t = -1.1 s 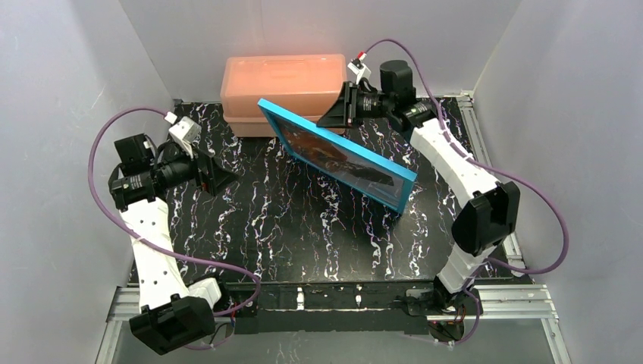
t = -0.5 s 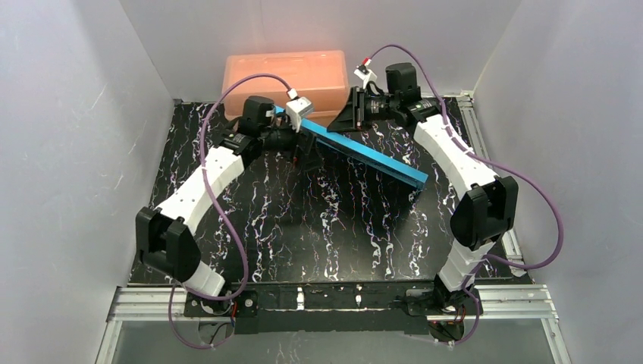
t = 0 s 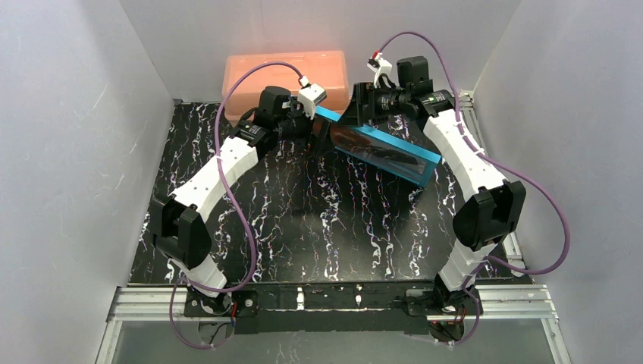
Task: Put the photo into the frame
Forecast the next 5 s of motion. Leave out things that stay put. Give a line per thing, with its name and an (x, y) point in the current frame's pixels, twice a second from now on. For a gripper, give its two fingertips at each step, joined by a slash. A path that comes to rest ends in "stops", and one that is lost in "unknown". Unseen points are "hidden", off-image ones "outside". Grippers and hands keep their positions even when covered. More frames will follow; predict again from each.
blue picture frame with balloon photo: (372, 148) (369, 147) (368, 148) (353, 149) (333, 170) (333, 189) (329, 207) stops
robot's left gripper: (313, 130)/(335, 145) (305, 127)/(327, 141) (303, 126)/(326, 140) (288, 127)/(312, 138) (237, 142)/(263, 154) (241, 165)/(264, 177) (239, 180)/(260, 192) (238, 187)/(259, 198) (230, 187)/(253, 195) (226, 189)/(249, 195) (221, 195)/(247, 196)
robot's right gripper: (338, 123)/(356, 120) (333, 145)/(352, 120) (358, 140)/(369, 122) (353, 141)/(357, 134) (312, 152)/(317, 148) (341, 157)/(346, 156) (357, 179)/(362, 179) (365, 186)/(370, 187) (361, 182)/(375, 186) (371, 181)/(394, 185) (417, 174)/(444, 181)

